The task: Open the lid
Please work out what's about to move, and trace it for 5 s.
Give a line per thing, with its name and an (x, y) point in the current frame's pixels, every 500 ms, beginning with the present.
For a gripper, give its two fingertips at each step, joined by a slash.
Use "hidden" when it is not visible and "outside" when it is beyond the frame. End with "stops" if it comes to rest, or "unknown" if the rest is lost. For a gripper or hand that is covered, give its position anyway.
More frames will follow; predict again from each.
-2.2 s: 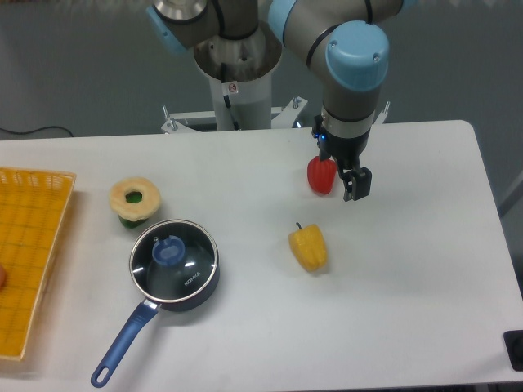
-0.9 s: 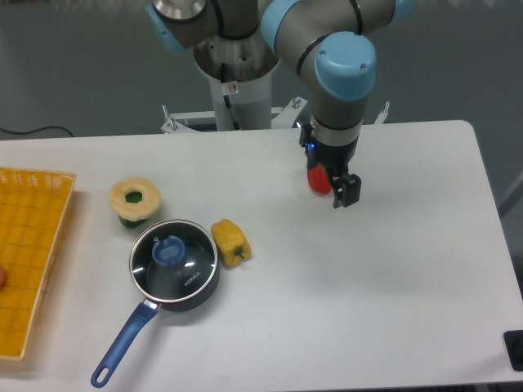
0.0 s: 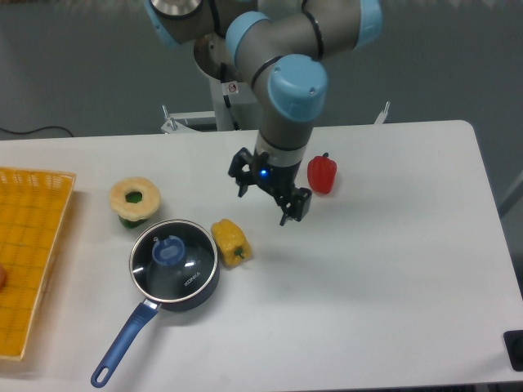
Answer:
gripper: (282, 221)/(243, 195) (254, 221)/(209, 208) (232, 221)/(185, 226) (204, 239)/(157, 245) (190, 247)/(142, 254) (195, 245)/(148, 253) (201, 245)/(155, 257) (201, 245)/(156, 257) (194, 244)/(148, 256) (192, 245)/(147, 256) (189, 247)/(150, 257)

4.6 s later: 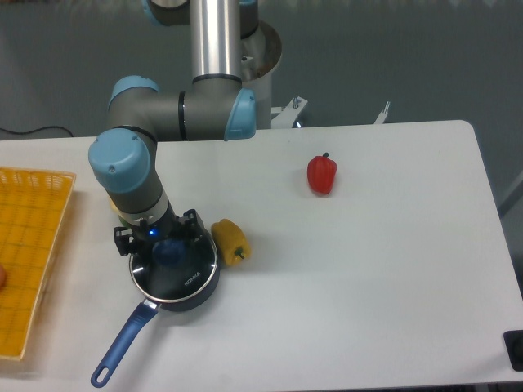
glass lid with blue knob: (174, 261) (174, 261) (173, 262) (175, 261) (201, 255) (231, 252) (263, 254) (287, 256) (305, 257) (322, 258) (321, 260)
gripper: (192, 245)/(147, 256) (189, 247)/(150, 257) (186, 249)/(153, 257) (188, 249)/(154, 256) (210, 241)/(176, 243) (246, 245)/(213, 238) (278, 253)/(250, 236) (304, 257)/(279, 237) (327, 256)/(302, 236) (336, 259)/(311, 240) (335, 260)/(311, 241)

